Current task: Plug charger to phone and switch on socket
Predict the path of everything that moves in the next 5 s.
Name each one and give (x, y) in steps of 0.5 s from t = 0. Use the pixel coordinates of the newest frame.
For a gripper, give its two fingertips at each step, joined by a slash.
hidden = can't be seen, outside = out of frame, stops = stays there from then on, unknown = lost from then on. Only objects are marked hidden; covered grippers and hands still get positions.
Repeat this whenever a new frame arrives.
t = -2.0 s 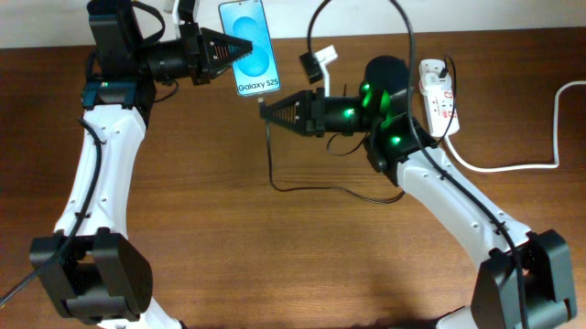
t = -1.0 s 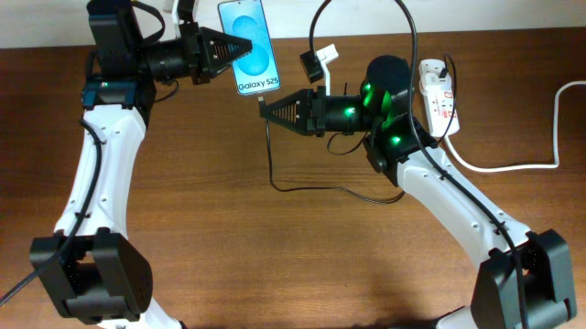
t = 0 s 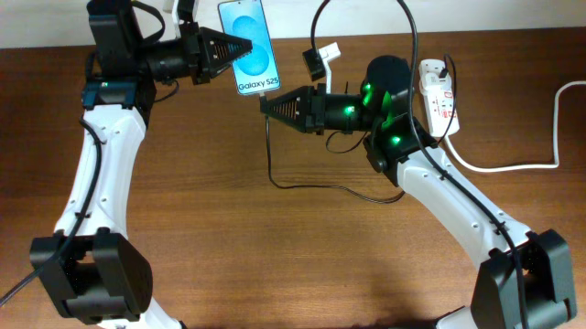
blue Galaxy phone: (249, 47) (248, 47) (248, 47) (249, 47) (253, 47) (252, 48) (251, 48) (252, 48) (254, 49) (253, 62) (253, 66)
robot's left gripper: (249, 46)/(249, 46) (249, 46)/(249, 46) (249, 45)/(249, 45) (249, 45)/(249, 45) (255, 47)/(255, 47) (252, 46)/(252, 46) (253, 46)/(253, 46) (253, 47)/(253, 46) (255, 48)/(255, 48) (255, 65)/(255, 65) (255, 65)/(255, 65)

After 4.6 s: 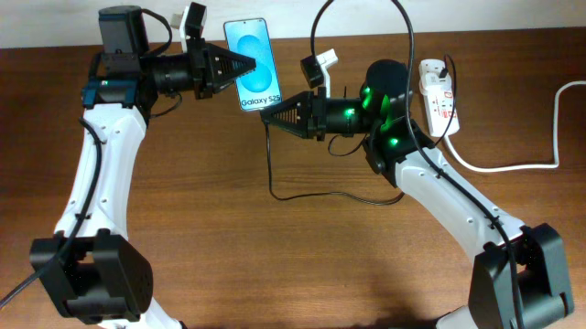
blue Galaxy phone: (253, 65) (253, 67) (260, 68) (259, 64) (258, 62) (257, 65) (257, 69) (257, 74) (257, 75) (259, 78) (261, 82)
robot's left gripper: (255, 65)/(255, 65) (255, 66)/(255, 66) (261, 64)/(261, 64) (260, 61)/(260, 61) (259, 61)/(259, 61) (259, 67)/(259, 67) (258, 76)/(258, 76) (260, 77)/(260, 77) (261, 76)/(261, 76) (261, 80)/(261, 80) (262, 81)/(262, 81)
robot's right gripper: (265, 113)/(265, 113) (264, 111)/(266, 116) (268, 111)/(272, 115) (269, 126)/(270, 127) (264, 130)/(264, 130) (264, 128)/(264, 128) (263, 129)/(264, 129) (264, 126)/(264, 126) (264, 123)/(264, 123) (264, 123)/(265, 126) (263, 119)/(267, 128)

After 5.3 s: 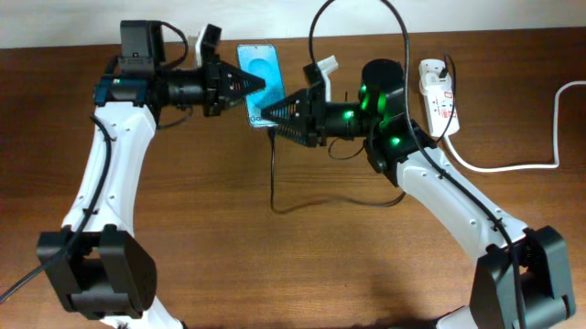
blue Galaxy phone: (262, 85) (263, 81) (263, 81) (266, 90) (266, 101) (269, 114) (271, 117) (274, 122) (278, 131) (280, 139) (281, 144)
black charger cable: (354, 201) (354, 196) (356, 199) (360, 206) (361, 208) (358, 208) (357, 215) (358, 222) (359, 225) (360, 229) (361, 230)
robot's left gripper: (263, 84)/(263, 84) (262, 79)/(262, 79) (264, 79)/(264, 79) (274, 82)/(274, 81) (270, 105)/(270, 105) (271, 108)/(271, 108) (276, 117)/(276, 117) (272, 118)/(272, 118) (280, 122)/(280, 122) (284, 140)/(285, 139) (277, 146)/(288, 140)
robot's right gripper: (264, 113)/(270, 124) (290, 99)/(298, 110) (320, 127)/(346, 143) (327, 174)/(356, 190) (331, 187)/(363, 204) (331, 170)/(365, 185) (334, 189)/(369, 203) (343, 217)/(378, 230) (330, 178)/(365, 191) stops

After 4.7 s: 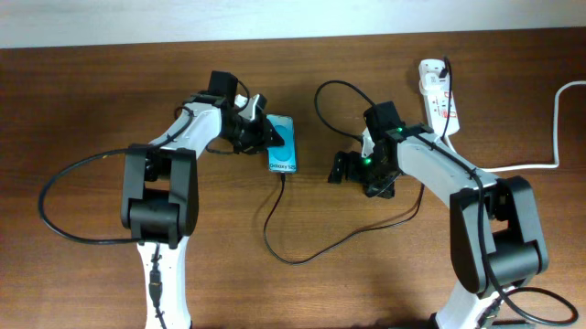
robot's left gripper: (278, 145)/(285, 142) (276, 147)/(289, 140) (270, 150)/(286, 142) (268, 152)/(284, 144) (265, 153)/(281, 146) (239, 159)/(259, 153) (175, 167)/(208, 165) (113, 281)/(166, 272) (117, 291)/(178, 280) stops
robot's right gripper: (331, 180)/(367, 191) (332, 181)/(367, 192) (332, 180)/(368, 191) (332, 180)/(368, 191) (332, 178)/(368, 189) (334, 173)/(372, 182) (356, 179)/(400, 188) (411, 242)/(464, 254) (442, 242)/(443, 242) (455, 163)/(456, 163) (502, 115)/(502, 115)

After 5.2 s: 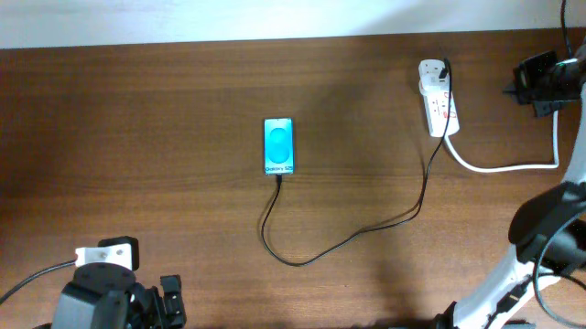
robot's right gripper: (504, 88)/(504, 88) (455, 90)/(455, 90) (454, 90)/(454, 90) (451, 91)/(451, 91) (446, 93)/(446, 93) (446, 94)/(446, 94) (444, 97)/(444, 97) (448, 100)/(448, 100) (453, 92)/(453, 93) stops

